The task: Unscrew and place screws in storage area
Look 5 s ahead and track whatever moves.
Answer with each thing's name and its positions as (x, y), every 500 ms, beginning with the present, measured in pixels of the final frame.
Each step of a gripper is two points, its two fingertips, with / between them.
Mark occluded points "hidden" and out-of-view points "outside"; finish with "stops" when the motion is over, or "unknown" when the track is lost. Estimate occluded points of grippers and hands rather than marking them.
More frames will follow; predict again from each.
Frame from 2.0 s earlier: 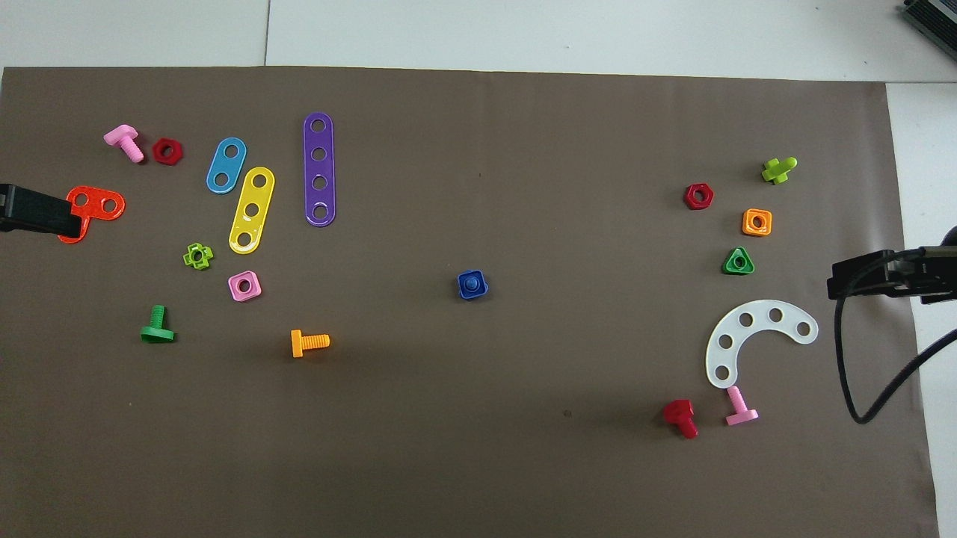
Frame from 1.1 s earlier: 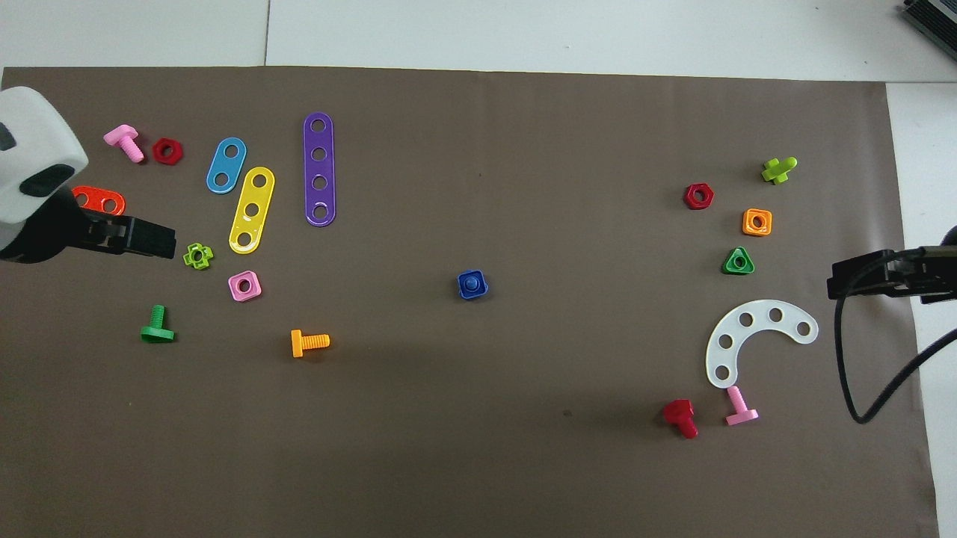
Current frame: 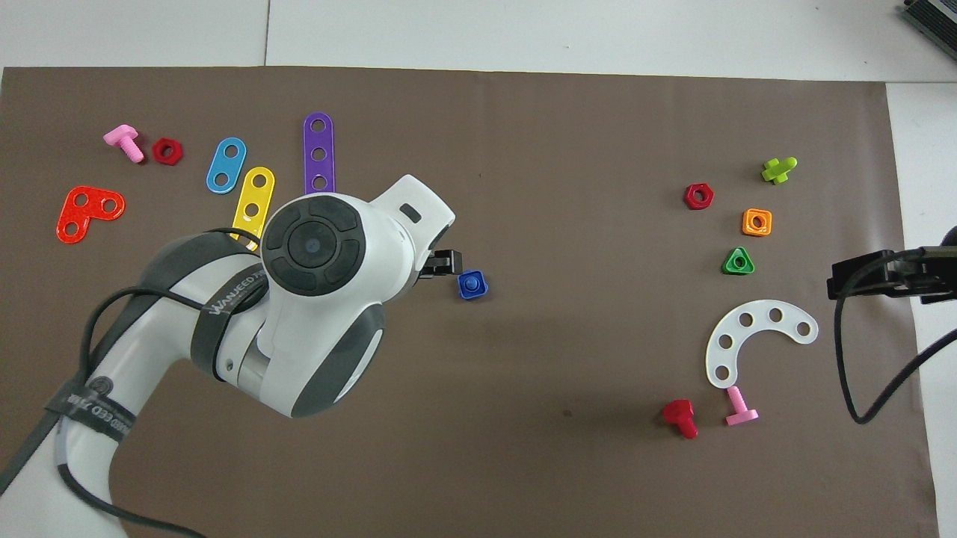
blue square nut: (471, 284) (471, 284) hidden hidden hidden hidden hidden hidden hidden hidden (338, 251)
robot's left gripper: (439, 267)/(377, 270) (482, 281)/(426, 285) (497, 290)/(447, 295) (496, 289)/(450, 297) (496, 283)/(457, 290) (488, 284)/(464, 288) (488, 285)/(464, 289) (491, 281)/(466, 286) (489, 276)/(463, 281) (448, 259)/(421, 264) (353, 252)/(327, 253)
robot's right gripper: (922, 293)/(834, 290) (922, 293)/(834, 290) (922, 293)/(834, 290) (922, 293)/(834, 290) (922, 293)/(834, 290) (922, 293)/(834, 290) (922, 293)/(834, 290) (922, 293)/(834, 290) (922, 293)/(834, 290) (922, 293)/(834, 290) (913, 273)/(825, 272)

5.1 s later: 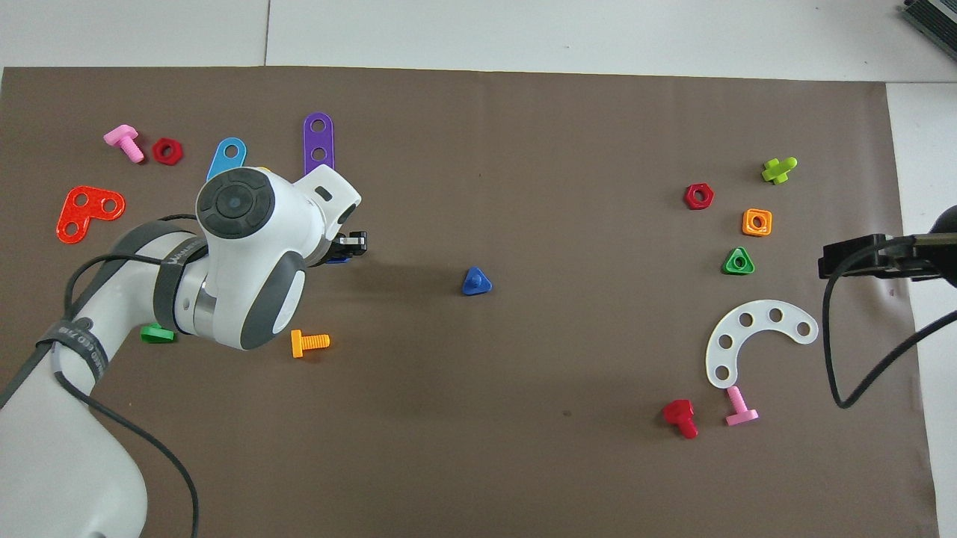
blue square nut: (338, 251) (309, 261) stops
blue triangular-head screw: (476, 282) (476, 282) (476, 282) hidden hidden hidden hidden hidden (603, 235) (658, 244) (681, 258)
robot's left gripper: (339, 251)/(313, 252) (322, 261)/(296, 262) (327, 247)/(274, 246) (251, 216)/(185, 211) (136, 213)/(54, 206) (88, 218)/(2, 214) (80, 230)/outside (84, 239)/(1, 230) (88, 255)/(6, 247) stops
robot's right gripper: (902, 262)/(815, 261) (694, 237)/(621, 235) (529, 262)/(469, 258) (501, 283)/(447, 288) (493, 273)/(445, 287) (491, 283)/(453, 300) (485, 284)/(459, 298) (484, 278)/(475, 283) (583, 244)/(572, 248) (685, 245)/(675, 249) (691, 261)/(681, 264)

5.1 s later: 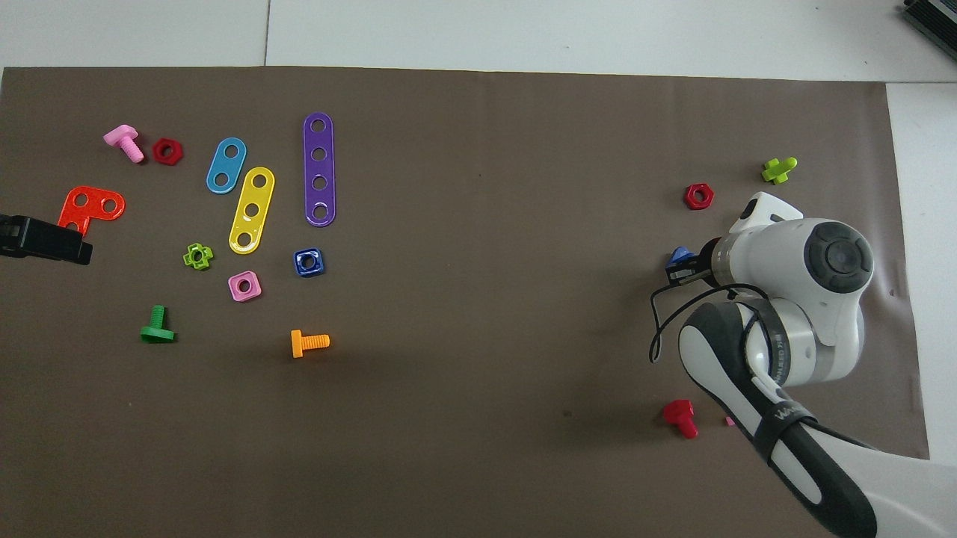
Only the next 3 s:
robot's right gripper: (691, 264)/(681, 267) (701, 259)/(671, 268) (784, 235)/(720, 237) (939, 252)/(857, 244) outside/(894, 267) outside/(884, 282) outside/(889, 285)

